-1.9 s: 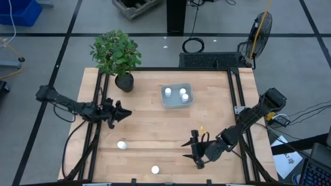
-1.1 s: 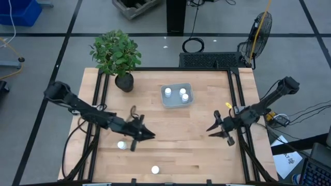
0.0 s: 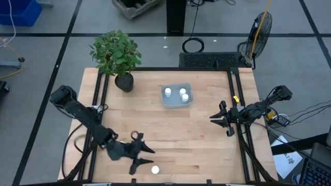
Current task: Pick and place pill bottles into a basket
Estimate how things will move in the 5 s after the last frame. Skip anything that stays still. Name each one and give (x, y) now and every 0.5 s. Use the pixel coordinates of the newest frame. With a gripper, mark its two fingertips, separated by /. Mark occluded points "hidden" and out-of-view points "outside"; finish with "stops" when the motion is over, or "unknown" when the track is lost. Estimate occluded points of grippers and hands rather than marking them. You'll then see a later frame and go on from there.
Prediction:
white pill bottle: (155, 169) (155, 169) (155, 169) (155, 169) (155, 169) (156, 168) (159, 162) (166, 141) (174, 110) (174, 96) (175, 88)
robot's left gripper: (155, 154)/(154, 162) (159, 163)/(158, 175) (157, 162)/(156, 175) (157, 164)/(157, 177) (158, 164)/(157, 177) (158, 165)/(158, 173) (162, 161)/(161, 168) (170, 139)/(170, 146) (176, 106)/(177, 111) (175, 86)/(177, 90) (176, 85)/(178, 89)

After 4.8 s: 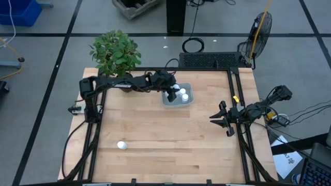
robot's left gripper: (177, 85)/(179, 89) (176, 85)/(178, 89) (176, 85)/(178, 90) (176, 87)/(178, 91) (176, 87)/(178, 93) (157, 104)/(159, 112) (131, 143)/(132, 152) (119, 141)/(123, 153) (116, 137)/(119, 146) (118, 137)/(120, 145) (120, 140)/(122, 147)

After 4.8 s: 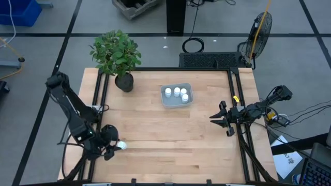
white pill bottle: (122, 145) (122, 145) (122, 145) (123, 145) (125, 142) (137, 133) (152, 119) (160, 103) (165, 99) (176, 101) (177, 100)
robot's left gripper: (120, 141)/(121, 148) (120, 139)/(123, 148) (121, 138)/(124, 149) (121, 139)/(124, 148) (125, 138)/(126, 143) (136, 131)/(138, 136) (151, 115)/(153, 120) (158, 97)/(161, 102) (162, 94)/(164, 98) (177, 96)/(178, 100) (179, 95)/(181, 99)

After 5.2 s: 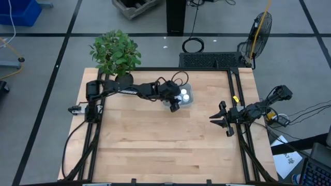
robot's left gripper: (178, 95)/(180, 100) (178, 97)/(179, 101) (177, 95)/(180, 102) (175, 101)/(175, 101) (165, 123)/(164, 123) (145, 126)/(145, 127) (138, 119)/(137, 120) (133, 116)/(133, 117) (130, 115)/(129, 115) stops
robot's right gripper: (211, 121)/(210, 118) (211, 121)/(210, 118) (211, 121)/(210, 118) (211, 121)/(210, 118) (211, 121)/(210, 118) (211, 123)/(210, 120) (213, 116)/(213, 113) (214, 118)/(214, 115) (213, 119)/(213, 116) (209, 118)/(209, 115) (207, 114)/(207, 111)

